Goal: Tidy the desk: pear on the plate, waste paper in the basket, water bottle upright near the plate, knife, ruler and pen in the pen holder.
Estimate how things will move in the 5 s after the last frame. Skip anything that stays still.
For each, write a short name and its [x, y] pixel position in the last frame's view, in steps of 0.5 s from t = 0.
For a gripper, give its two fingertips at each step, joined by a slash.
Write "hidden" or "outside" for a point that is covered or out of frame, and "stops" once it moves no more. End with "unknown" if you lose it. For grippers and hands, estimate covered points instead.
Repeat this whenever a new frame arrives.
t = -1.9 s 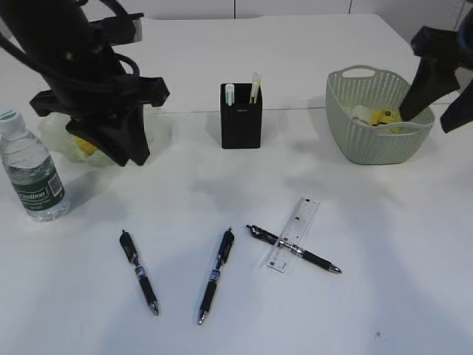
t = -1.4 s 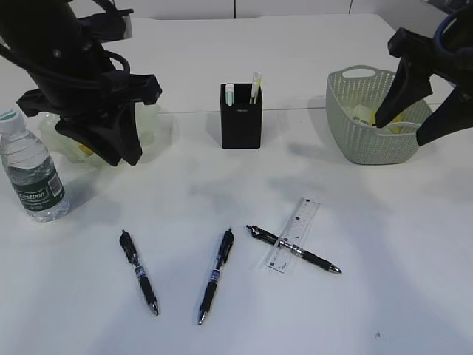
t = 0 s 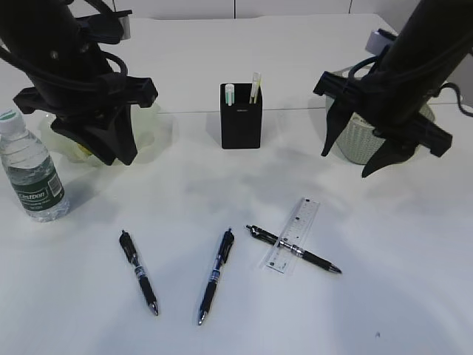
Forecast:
robot's left gripper: [119, 158]/[132, 158] [118, 158]/[131, 158] [113, 157]/[125, 157] [89, 149]/[102, 151] [65, 133]/[79, 136] [11, 92]/[26, 95] stops
robot's right gripper: [326, 151]/[362, 170] [307, 178]/[340, 195] [298, 190]/[329, 208] [292, 183]/[321, 202] [289, 198]/[318, 217] [284, 200]/[312, 220] [283, 202]/[311, 222] [282, 207]/[310, 228] [279, 198]/[307, 217] [294, 207]/[325, 222] [289, 202]/[320, 215]

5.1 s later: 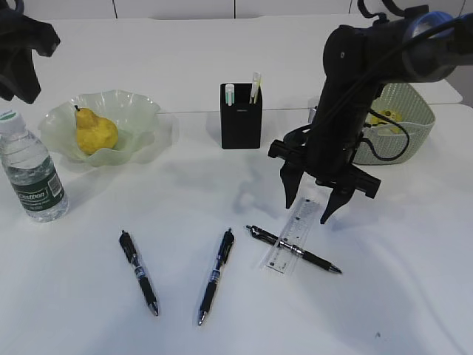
robot's right gripper: [290, 205]/[321, 219] [285, 217]/[316, 230] [281, 218]/[311, 232] [281, 218]/[310, 231] [280, 218]/[310, 231] [282, 218]/[312, 231] [282, 216]/[312, 229] [283, 216]/[313, 229] [281, 221]/[311, 234] [278, 221]/[307, 235] [282, 223]/[304, 234]

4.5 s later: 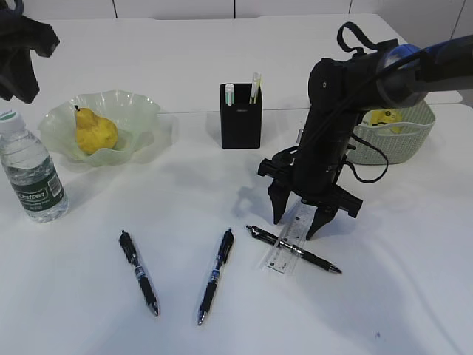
clear plastic ruler: [293, 235] [291, 235] [290, 235] [288, 235] [289, 237] [288, 224] [287, 200] [290, 167] [289, 120] [280, 77] [264, 49]
robot's left gripper: [13, 91]/[26, 93] [13, 91]/[26, 93] [10, 90]/[23, 92] [10, 90]/[23, 92] [10, 90]/[23, 92] [10, 90]/[23, 92] [9, 90]/[23, 92] [9, 89]/[22, 91] [7, 89]/[21, 91] outside/[8, 86] outside
robot's right gripper: [278, 221]/[307, 235] [282, 223]/[304, 234] [284, 224]/[302, 233] [285, 224]/[303, 233] [286, 226]/[304, 235] [287, 229]/[306, 237] [278, 192]/[297, 199] [279, 155]/[298, 159] [281, 98]/[300, 99] [271, 64]/[288, 64] [254, 37]/[271, 36]

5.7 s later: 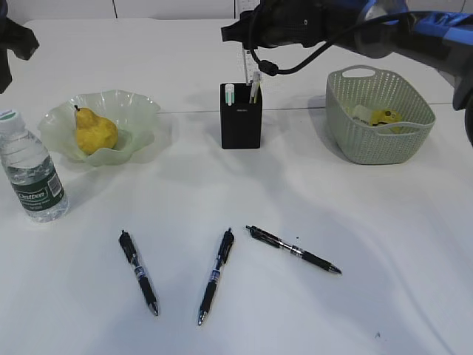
clear plastic ruler: [249, 41] [247, 45] [244, 61] [244, 61] [242, 82] [240, 97] stops
robot's right gripper: [242, 33]/[258, 30] [239, 35]/[254, 32] [238, 58]/[253, 55] [238, 61]/[252, 59] [237, 64]/[253, 62] [234, 66]/[255, 64] [237, 47]/[259, 45] [250, 36]/[273, 29] [281, 14]/[306, 4] outside [339, 26]/[367, 15]

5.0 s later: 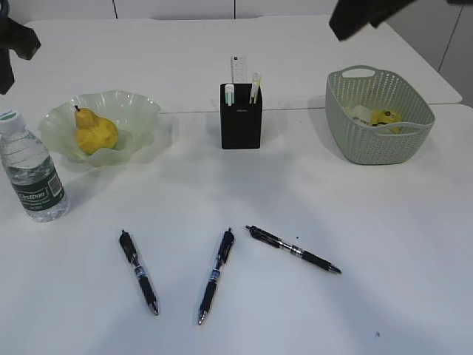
robot's right gripper: [339, 26]/[367, 15] [371, 171]/[396, 154] [330, 198]/[350, 181] [303, 158]/[320, 143] [295, 200]/[309, 184] [268, 236]/[279, 217] [265, 234]/[276, 214] [275, 248]/[284, 228] [277, 254]/[285, 234] [277, 257]/[286, 237] [279, 253]/[284, 241]

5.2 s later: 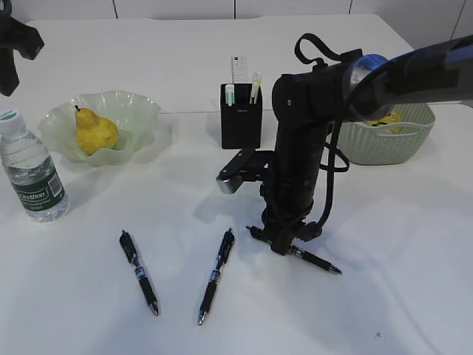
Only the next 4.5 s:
black click pen: [293, 249] [281, 224] [265, 195] [244, 150] [230, 96] [234, 55] [244, 33] [243, 53] [243, 74] [244, 91]
robot's right gripper: [280, 253]/[284, 243] [278, 242]/[281, 238] [251, 186]/[255, 181] [233, 156]/[238, 153] [215, 74]/[221, 71] [232, 60]/[238, 58] [241, 20]/[248, 18] [238, 25]/[245, 23] [245, 55]/[251, 53] [243, 78]/[249, 76]

